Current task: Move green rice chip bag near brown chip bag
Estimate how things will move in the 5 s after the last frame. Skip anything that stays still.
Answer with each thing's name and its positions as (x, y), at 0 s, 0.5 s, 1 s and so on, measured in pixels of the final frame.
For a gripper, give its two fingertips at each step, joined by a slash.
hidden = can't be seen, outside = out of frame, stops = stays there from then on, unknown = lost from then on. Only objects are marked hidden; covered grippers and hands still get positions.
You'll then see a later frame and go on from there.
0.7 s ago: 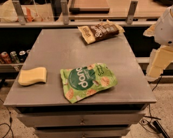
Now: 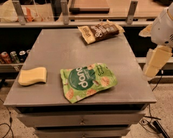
green rice chip bag: (86, 81) (86, 81) (86, 81) (86, 81) (86, 81) (87, 80) (91, 76) (99, 68) (104, 59) (107, 53) (111, 44)
robot gripper with yellow fingers: (146, 80)/(140, 34) (122, 82)/(114, 42) (106, 85)/(98, 50) (95, 89)/(88, 58) (90, 89)/(85, 68) (90, 87)/(87, 73) (93, 83)/(91, 71) (99, 75)/(97, 63) (104, 66)/(102, 56) (107, 60)/(105, 50) (112, 50)/(109, 40)

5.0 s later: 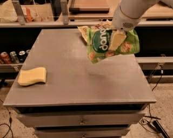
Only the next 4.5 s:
green rice chip bag: (111, 44) (114, 35) (114, 30) (113, 29) (112, 29) (111, 30) (111, 31) (111, 35) (111, 39) (111, 39)
robot gripper with yellow fingers: (112, 50)/(109, 40) (114, 42)/(112, 32) (113, 37)/(112, 29) (111, 35)/(110, 28) (110, 36)/(109, 28) (109, 36)/(108, 29) (109, 37)/(108, 30) (108, 38)/(108, 28) (107, 41)/(108, 25) (107, 43)/(108, 24)

